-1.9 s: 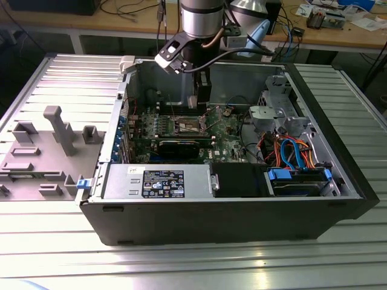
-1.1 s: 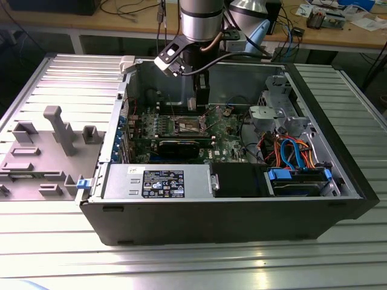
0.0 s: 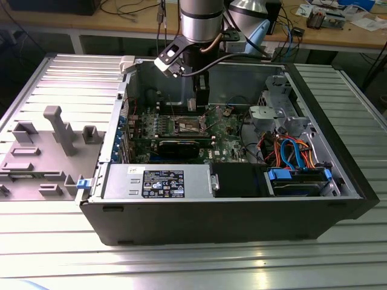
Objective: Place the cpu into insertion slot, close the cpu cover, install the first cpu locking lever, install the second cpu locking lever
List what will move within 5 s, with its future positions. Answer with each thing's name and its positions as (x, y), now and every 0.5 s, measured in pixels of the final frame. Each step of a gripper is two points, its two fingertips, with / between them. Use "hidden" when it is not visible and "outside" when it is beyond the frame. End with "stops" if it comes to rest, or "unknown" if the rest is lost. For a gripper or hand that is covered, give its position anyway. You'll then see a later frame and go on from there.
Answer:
silver square CPU chip: (198, 105) (198, 105) (198, 105) (197, 106) (197, 108) (197, 110) (198, 111) (197, 112) (196, 114) (195, 116) (194, 117)
gripper: (200, 112)/(199, 101) (200, 112)/(199, 101) (200, 113)/(198, 101) (199, 113)/(198, 102) (198, 116)/(197, 105) (199, 118)/(197, 106) (201, 118)/(200, 106) (199, 119)/(198, 108) (199, 120)/(198, 109) (197, 123)/(196, 112) (196, 126)/(195, 114)

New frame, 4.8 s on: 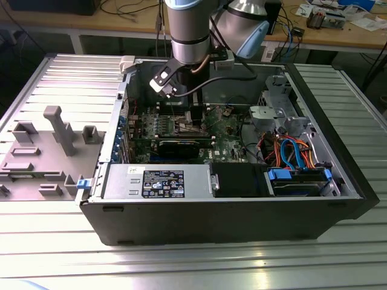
silver square CPU chip: (195, 117) (193, 118) (192, 120) (190, 121) stops
gripper: (197, 125)/(196, 113) (195, 127)/(194, 115) (193, 128)/(192, 116) (192, 129)/(191, 117) (192, 130)/(191, 118) stops

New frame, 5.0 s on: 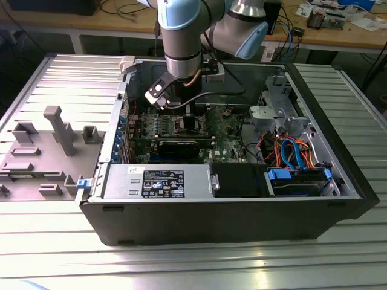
gripper: (191, 132)/(190, 120) (191, 133)/(190, 120) (191, 132)/(190, 119) (190, 130)/(189, 117) (189, 128)/(188, 118) (188, 125)/(188, 122) stops

